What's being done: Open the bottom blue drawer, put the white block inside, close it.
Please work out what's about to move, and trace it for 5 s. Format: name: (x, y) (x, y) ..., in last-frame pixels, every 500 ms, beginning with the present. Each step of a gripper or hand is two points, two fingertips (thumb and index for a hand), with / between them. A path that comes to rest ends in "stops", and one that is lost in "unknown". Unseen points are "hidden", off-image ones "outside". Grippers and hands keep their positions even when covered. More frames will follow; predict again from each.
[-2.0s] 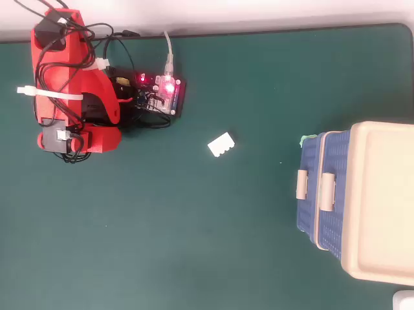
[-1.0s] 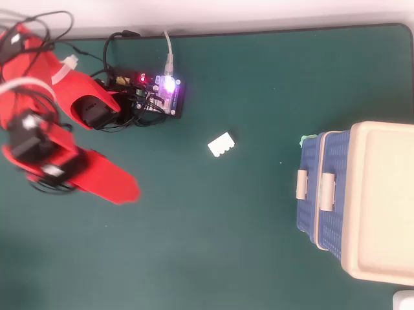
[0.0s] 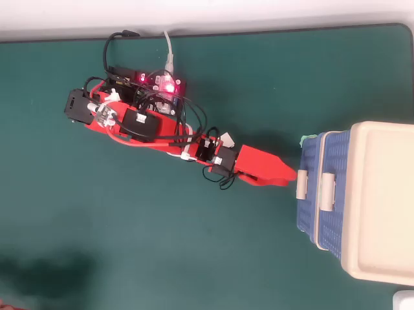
blue drawer with beige handle: (343, 188) (343, 188) (347, 188) (335, 188) (289, 185) (285, 185) stops
human hand: outside (17, 297)/(23, 309) outside outside outside outside outside outside outside (6, 279)/(5, 257) (8, 277)/(6, 258)
gripper: (296, 183)/(299, 176) (307, 178)/(310, 171) (317, 183)/(319, 180) (304, 182)/(306, 180) (248, 183)/(251, 182) (203, 179)/(216, 176) (209, 166)/(229, 152) (203, 166)/(205, 143) (225, 162)/(226, 141) (229, 158)/(231, 139) (226, 154)/(229, 139)

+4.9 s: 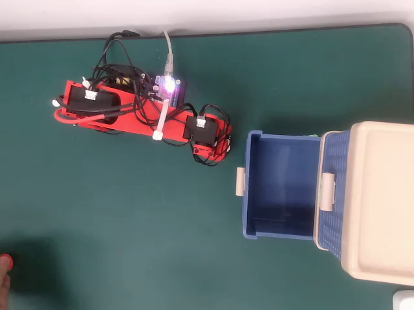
white block: (219, 143) hidden (206, 149) (261, 183) (261, 193) (261, 198) (265, 196) hidden hidden hidden hidden
blue drawer with beige handle: (285, 185) (285, 185) (285, 185) (285, 185) (285, 185) (286, 185) (290, 184) (337, 188) (348, 189) stops
gripper: (226, 157)/(228, 140) (219, 148)/(223, 138) (229, 153)/(238, 140) (279, 184)/(292, 179) (272, 197)/(293, 191) (209, 178)/(232, 170) (231, 190)/(252, 184) (306, 204)/(325, 197) (269, 221)/(293, 214) (84, 235)/(109, 233) (94, 152)/(114, 152)

